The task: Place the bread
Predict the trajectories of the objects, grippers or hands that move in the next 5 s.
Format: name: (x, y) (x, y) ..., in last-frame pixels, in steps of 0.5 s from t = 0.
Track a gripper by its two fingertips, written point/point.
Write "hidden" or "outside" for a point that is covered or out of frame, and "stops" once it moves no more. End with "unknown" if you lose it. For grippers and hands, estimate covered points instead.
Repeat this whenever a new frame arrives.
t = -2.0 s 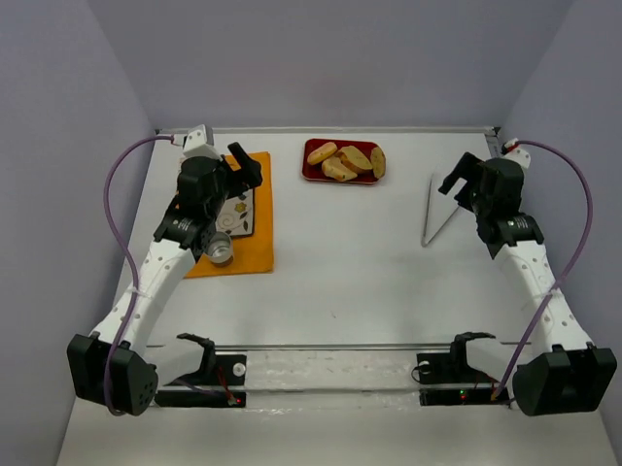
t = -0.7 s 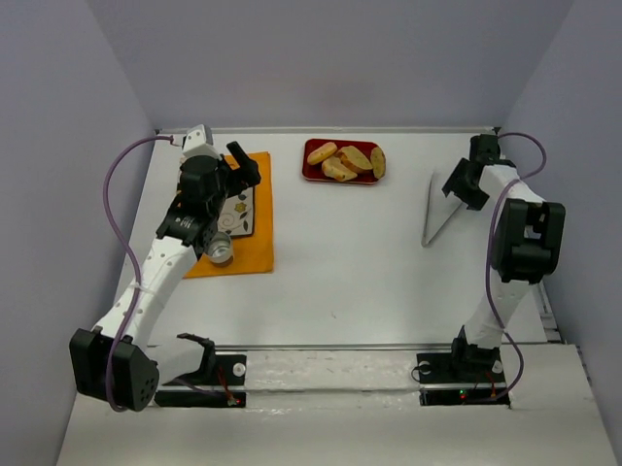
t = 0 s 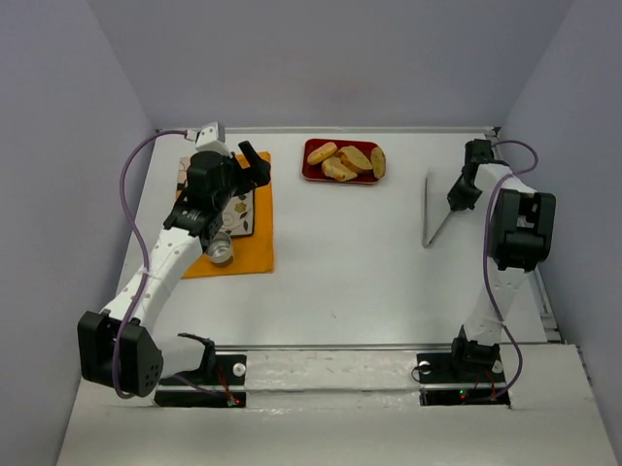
metal tongs: (437, 209) (406, 166) (388, 155) (379, 150) (377, 152) (377, 154) (376, 157) (372, 155) (367, 148) (342, 119) (316, 147)
robot's left gripper: (241, 173)/(269, 165) (325, 182)/(344, 191) (361, 185)/(368, 202) (374, 173)/(380, 193) (385, 174)/(385, 190) (392, 178)/(389, 186) (391, 174)/(389, 183) (389, 174)/(388, 180) (377, 171)/(376, 173) (346, 128)/(355, 131) (302, 169)/(313, 169)
robot's right gripper: (455, 209)/(455, 209) (416, 165)/(416, 165) (378, 144)/(378, 144) (374, 143)/(374, 143) (371, 144)/(371, 144) (371, 145)/(371, 145) (369, 152)/(369, 152) (369, 144)/(371, 145) (394, 130)/(395, 130) (437, 128)/(441, 129) (459, 151)/(469, 157)

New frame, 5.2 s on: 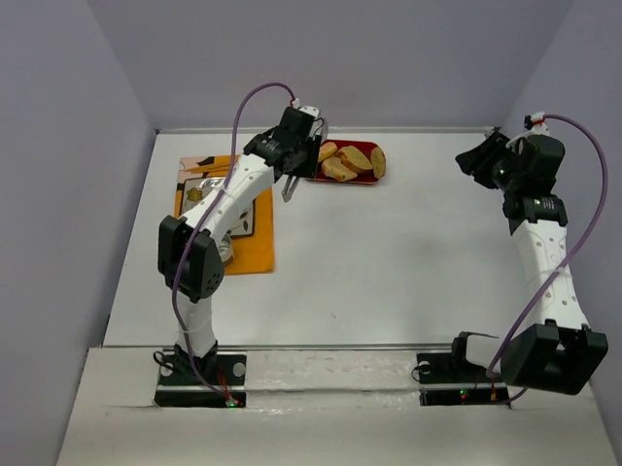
metal tongs: (305, 158) hidden hidden hidden hidden hidden hidden hidden hidden hidden (228, 207)
robot's left gripper: (298, 169)/(312, 172) (299, 153)/(316, 163) (292, 161)/(305, 173) (296, 168)/(307, 180) (291, 168)/(302, 180) (292, 171)/(301, 181) (293, 170)/(299, 176) (285, 137)/(292, 142) (223, 184)/(231, 185) (210, 224)/(218, 224) (213, 228)/(225, 228)

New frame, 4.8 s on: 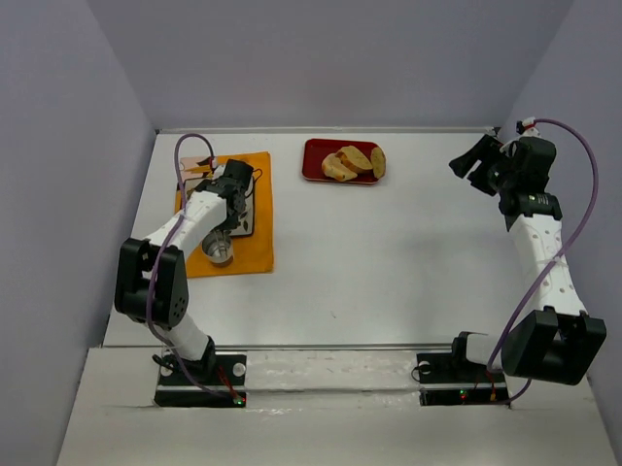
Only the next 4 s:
metal tongs: (227, 210) (228, 202) (226, 180) (297, 165) (352, 223) (348, 243) (349, 249) stops
robot's left gripper: (213, 228)/(220, 228) (216, 219)/(233, 219) (212, 185)/(230, 183) (287, 174)/(303, 176) (341, 229)/(356, 237) (332, 248)/(353, 259) (322, 242)/(348, 256) (222, 155)/(258, 145) (188, 186)/(219, 168)
robot's right gripper: (451, 162)/(468, 172) (452, 161)/(470, 171) (452, 161)/(470, 171) (452, 161)/(470, 171) (451, 163)/(469, 174) (451, 163)/(469, 174) (455, 161)/(473, 171) (452, 159)/(477, 173) (456, 158)/(481, 174)

